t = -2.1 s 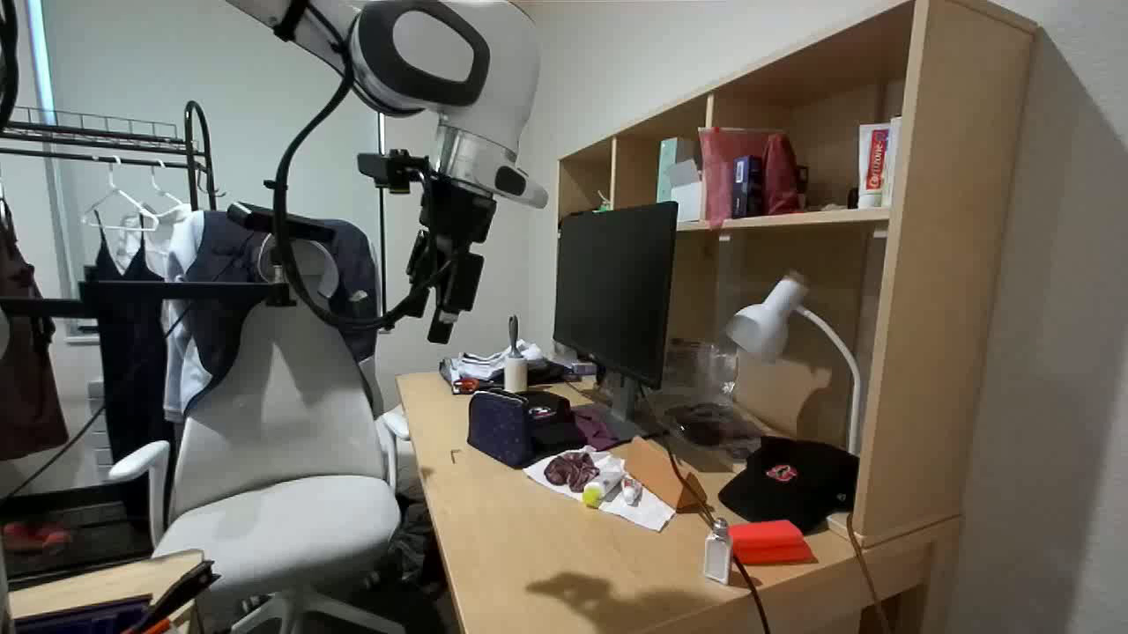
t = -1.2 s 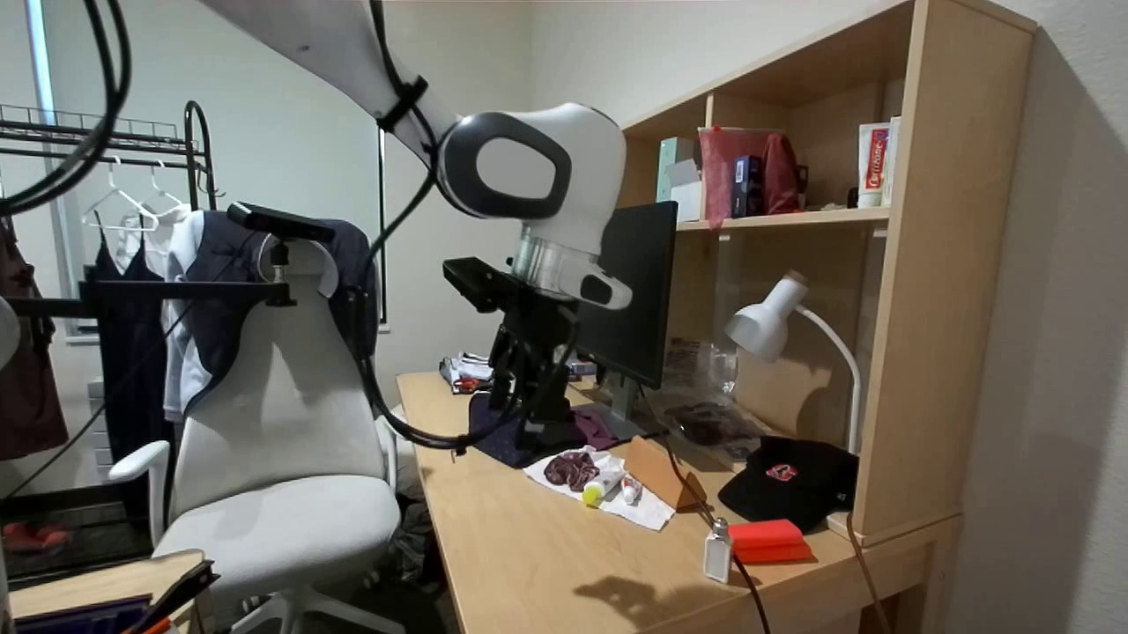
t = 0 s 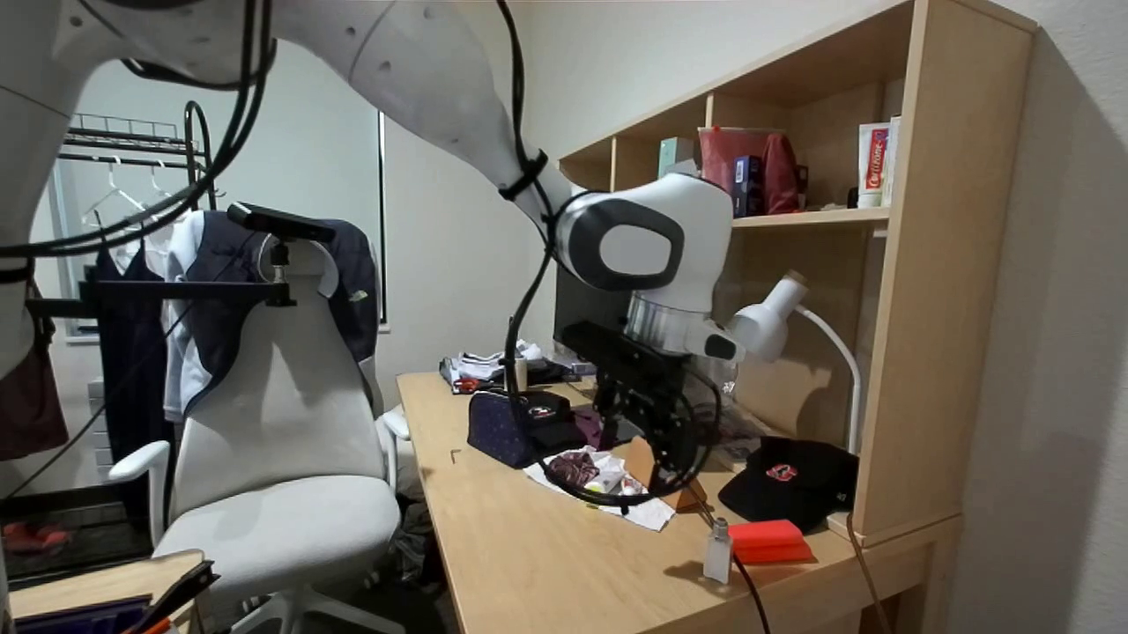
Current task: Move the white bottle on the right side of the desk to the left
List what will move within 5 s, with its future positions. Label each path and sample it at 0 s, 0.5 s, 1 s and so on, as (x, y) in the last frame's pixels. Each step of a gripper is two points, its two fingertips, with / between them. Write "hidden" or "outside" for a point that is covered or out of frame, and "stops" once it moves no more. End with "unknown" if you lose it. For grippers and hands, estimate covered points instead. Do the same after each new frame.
gripper: (652, 490)/(607, 452) (719, 515)/(665, 477) (754, 521)/(694, 489) (763, 543)/(701, 510) (756, 549)/(709, 524) (742, 542)/(723, 532) (737, 538)/(722, 530) (740, 540)/(708, 523) (758, 543)/(697, 511) (749, 551)/(694, 519) (729, 551)/(705, 536)

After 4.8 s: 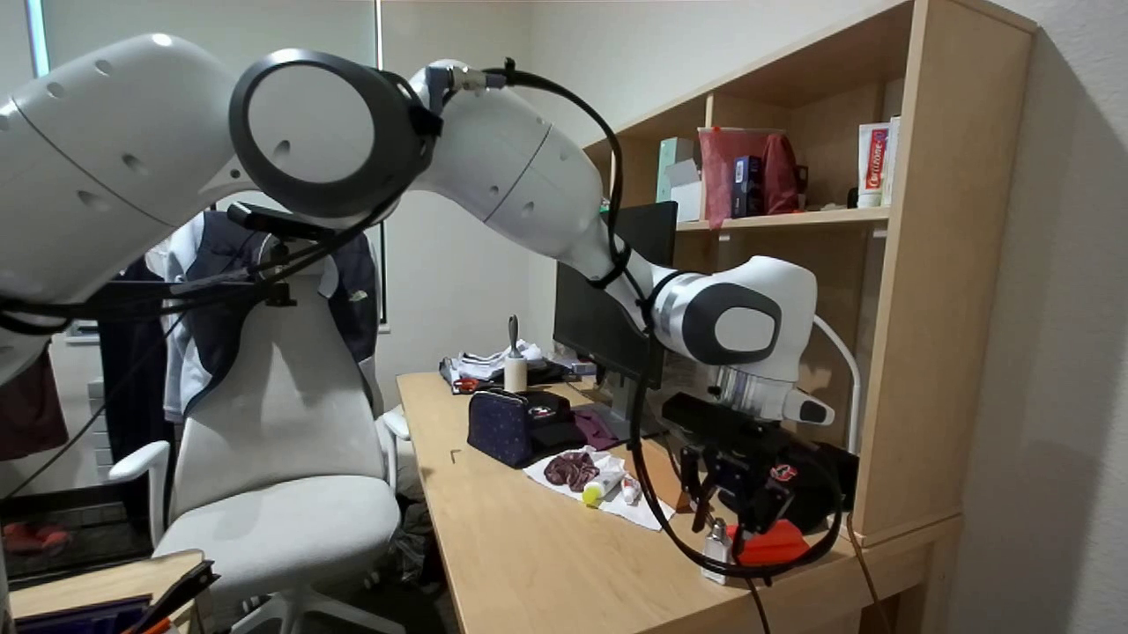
white bottle with silver cap: (716, 553) (716, 551) (705, 543) (673, 520) (596, 470) (592, 471) (603, 478) (624, 490) (637, 497) stops
gripper: (737, 553)/(700, 531) (726, 544)/(711, 535) (723, 541)/(708, 533) (684, 510)/(671, 503) (602, 466)/(590, 460) (599, 468)/(587, 462) (606, 472)/(594, 466) (635, 480)/(623, 476) (646, 488)/(634, 484) (647, 491)/(628, 483) (660, 482)/(619, 465)

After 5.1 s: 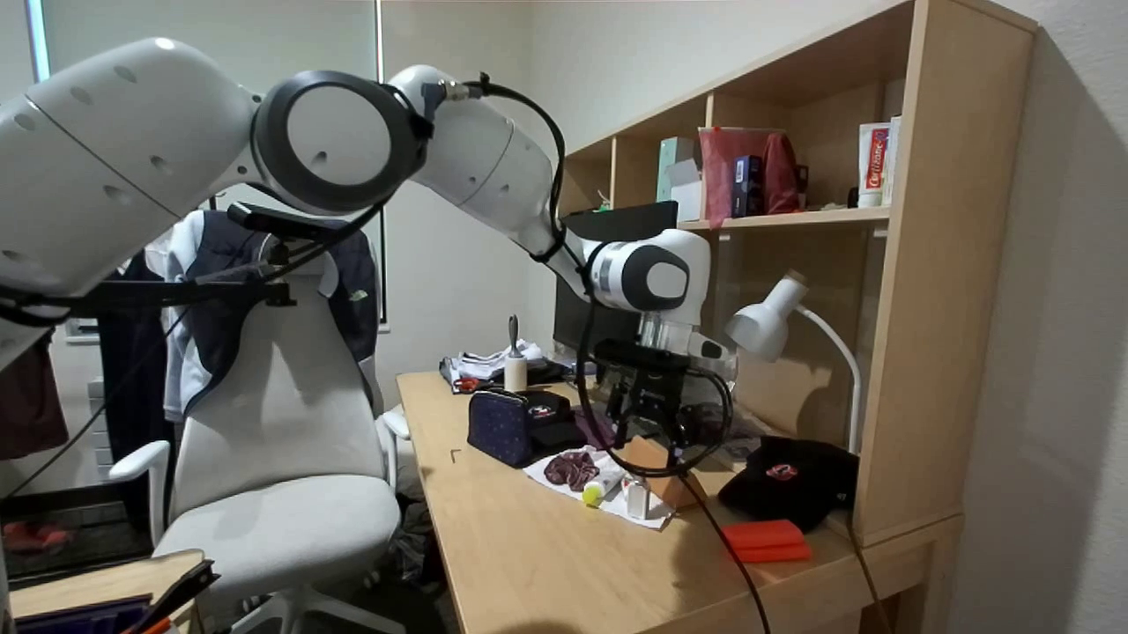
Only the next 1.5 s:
gripper: (668, 472)/(622, 453) (673, 446)/(627, 427) (634, 458)/(595, 431) (607, 475)/(575, 441)

